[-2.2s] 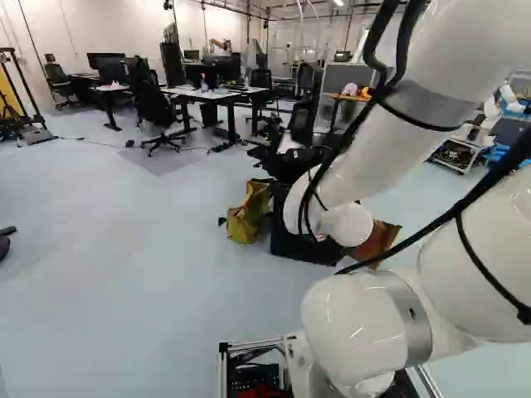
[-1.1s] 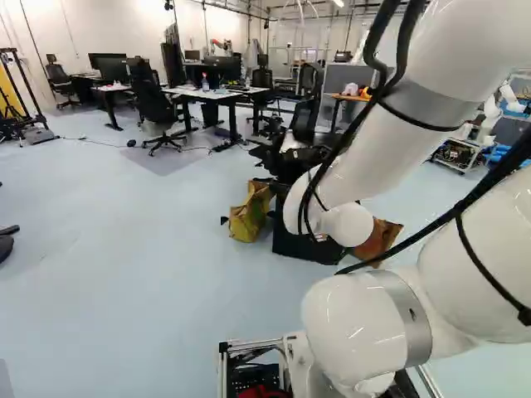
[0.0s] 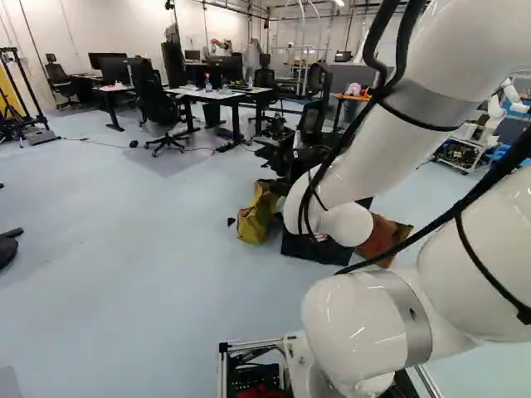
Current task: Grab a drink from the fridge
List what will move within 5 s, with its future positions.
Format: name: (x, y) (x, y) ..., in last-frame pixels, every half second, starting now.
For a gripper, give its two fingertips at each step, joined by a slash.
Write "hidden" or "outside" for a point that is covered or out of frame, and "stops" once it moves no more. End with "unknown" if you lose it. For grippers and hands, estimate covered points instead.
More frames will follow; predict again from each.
black mini fridge door: (321, 223) (322, 223) (313, 220) (305, 217) (297, 215) stops
robot's right gripper: (274, 181)/(311, 180) (274, 181)/(311, 180) (274, 181)/(311, 180) (274, 181)/(311, 180) (274, 181)/(311, 180) (274, 181)/(311, 180) (268, 181)/(304, 179) (263, 176)/(298, 176) (259, 174)/(294, 177) (252, 172)/(287, 176) (246, 168)/(282, 173)

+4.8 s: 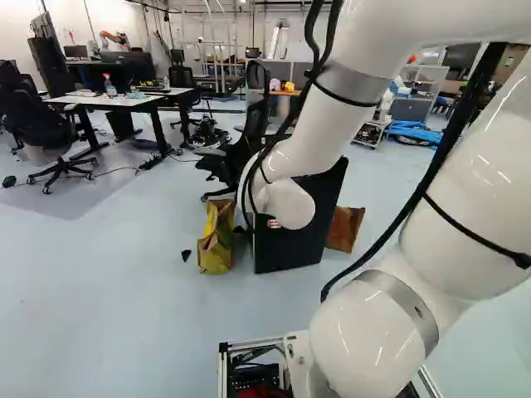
robot's right gripper: (248, 170)/(284, 174) (243, 170)/(279, 175) (240, 172)/(275, 177) (240, 172)/(274, 178) (242, 172)/(275, 179) (246, 172)/(277, 180) (249, 174)/(278, 184) (249, 175)/(277, 185) (250, 173)/(277, 183) (252, 171)/(279, 182) (255, 169)/(282, 181)

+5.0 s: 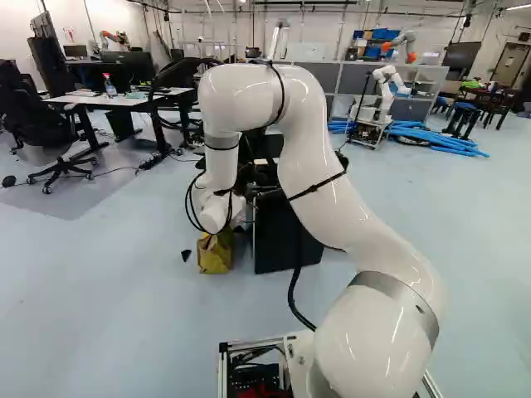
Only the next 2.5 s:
robot's right gripper: (255, 169)/(282, 181) (259, 168)/(285, 180) (260, 168)/(286, 180) (260, 171)/(288, 182) (262, 174)/(290, 185) (266, 178)/(295, 188)

